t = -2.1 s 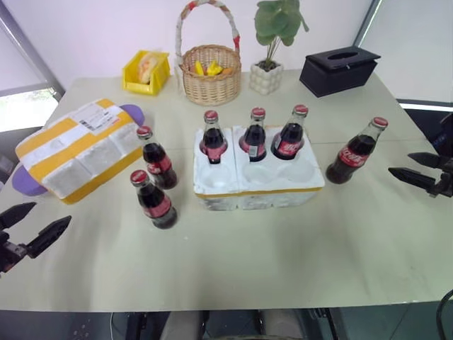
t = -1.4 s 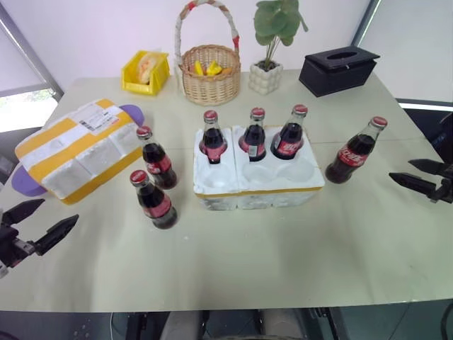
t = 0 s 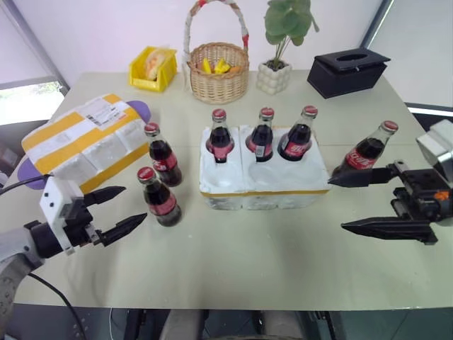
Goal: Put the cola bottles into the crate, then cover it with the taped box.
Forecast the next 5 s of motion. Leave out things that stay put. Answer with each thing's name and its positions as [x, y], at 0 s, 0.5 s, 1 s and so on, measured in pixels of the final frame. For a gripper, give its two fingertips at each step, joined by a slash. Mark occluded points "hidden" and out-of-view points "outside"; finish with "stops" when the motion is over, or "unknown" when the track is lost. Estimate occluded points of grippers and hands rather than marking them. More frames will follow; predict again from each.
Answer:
glass cola bottle: [159, 198] [163, 196] [163, 195] [163, 195] [157, 200] [184, 154] [231, 132] [269, 124] [271, 137] [273, 150] [281, 160]
glass cola bottle: [162, 158] [167, 155] [167, 155] [167, 155] [167, 155] hidden [169, 152] stops
yellow-taped foam box: [86, 145] [91, 143] [91, 143] [91, 143] [91, 143] [91, 139] stops
left gripper: [127, 188]/[148, 213] [142, 186]/[162, 211] [159, 184]/[175, 209] [166, 177]/[188, 200] [169, 186]/[182, 206] [201, 144]/[213, 169] [243, 124]/[258, 147] [280, 119]/[295, 138] [280, 128]/[297, 149] [280, 137]/[298, 160] [269, 123]/[290, 148]
right gripper: [327, 182]/[340, 225] [319, 175]/[337, 222] [320, 173]/[338, 218] [321, 174]/[338, 218] [322, 174]/[338, 217] [320, 175]/[335, 218] [320, 176]/[331, 218] [315, 171]/[321, 212] [316, 167]/[318, 205] [318, 163]/[315, 197] [318, 158]/[313, 191]

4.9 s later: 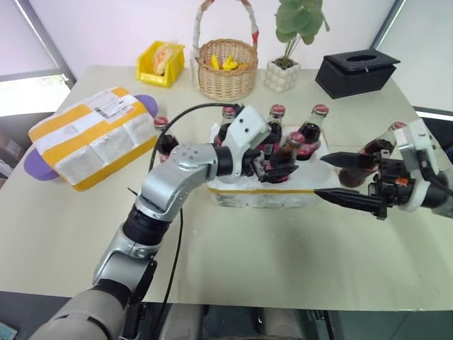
glass cola bottle: [282, 159] [275, 160] [273, 160] [273, 159] [273, 159] [273, 159] [273, 159] [273, 159] [272, 159] [269, 159] [268, 159]
glass cola bottle: [169, 152] [169, 152] [169, 152] [169, 152] [169, 152] [169, 151] [167, 147] [162, 141] [171, 121] [207, 127] [222, 136]
left gripper: [281, 142]/[299, 166] [222, 44]/[257, 72] [178, 36]/[214, 64] [138, 108]/[168, 130] [127, 149]/[151, 166] [150, 148]/[170, 163] [165, 141]/[181, 154] [168, 136]/[180, 149] [182, 118]/[193, 134] [217, 124]/[227, 143] [231, 131]/[240, 150]
right gripper: [319, 158]/[314, 191] [315, 160]/[310, 192] [309, 160]/[306, 191] [308, 161]/[305, 190] [306, 162]/[304, 191] [307, 163]/[305, 192] [309, 164]/[306, 194] [309, 166]/[306, 195] [309, 167]/[306, 197] [311, 170]/[306, 199] [314, 169]/[308, 198]

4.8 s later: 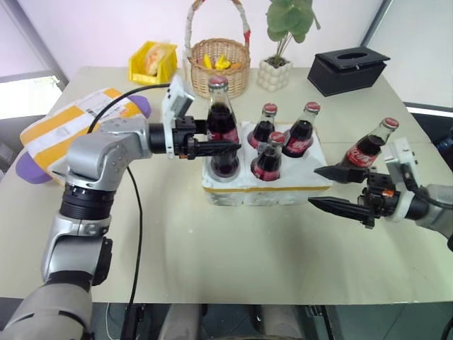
glass cola bottle: [222, 130] [222, 145] [221, 159] [222, 159] [221, 159] stops
glass cola bottle: [363, 153] [363, 153] [363, 153] [363, 153] [360, 152] [359, 152] [361, 150] [358, 121] [334, 125] [310, 148] [305, 156]
left gripper: [232, 127]/[241, 146] [230, 135]/[238, 157] [229, 143]/[234, 168] [173, 137]/[182, 165] [169, 131]/[177, 168] [172, 125]/[181, 164] [175, 126]/[185, 165] [175, 131]/[184, 168] [174, 132]/[184, 170] [172, 134]/[184, 170] [116, 152]/[140, 182]
right gripper: [314, 170]/[308, 199] [314, 167]/[308, 196] [315, 164]/[307, 193] [352, 164]/[336, 182] [375, 156]/[354, 166] [366, 149]/[344, 157] [357, 144]/[340, 152] [348, 122]/[330, 132] [324, 127]/[307, 141] [302, 143]/[286, 162] [319, 138]/[306, 160]

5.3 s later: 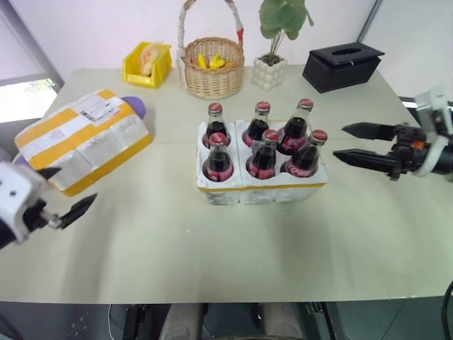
yellow-taped foam box: [84, 141] [84, 141] [83, 141] [82, 141] [86, 130] [103, 83] [119, 37] [233, 54] [274, 84] [277, 102] [273, 102]
left gripper: [62, 168]/[98, 193] [0, 191]/[33, 207] [17, 180]/[38, 203] [31, 162]/[41, 181] [34, 154]/[40, 163] [36, 108]/[41, 117] [38, 62]/[42, 72] [136, 58]/[137, 67] [181, 75]/[181, 84] [188, 82]/[187, 92] [185, 84]/[184, 93]
right gripper: [341, 128]/[332, 152] [326, 140]/[333, 177] [320, 130]/[327, 173] [320, 127]/[325, 168] [323, 127]/[327, 166] [329, 137]/[330, 172] [336, 148]/[333, 178] [346, 147]/[338, 176] [343, 143]/[333, 170] [343, 144]/[332, 170] [344, 147]/[333, 170]

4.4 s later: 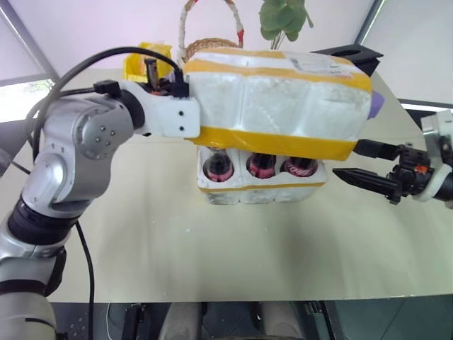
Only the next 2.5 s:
yellow-taped foam box: [277, 102] [274, 102] [270, 101] [272, 106] [274, 119] [265, 134]
left gripper: [188, 82]/[188, 91] [185, 84]/[185, 93] [182, 85]/[182, 94] [181, 82]/[179, 104] [171, 79]/[168, 123] [145, 85]/[147, 137]
right gripper: [343, 144]/[332, 170] [344, 146]/[333, 170] [346, 149]/[333, 171] [351, 150]/[341, 173] [359, 144]/[349, 167] [360, 144]/[351, 166]

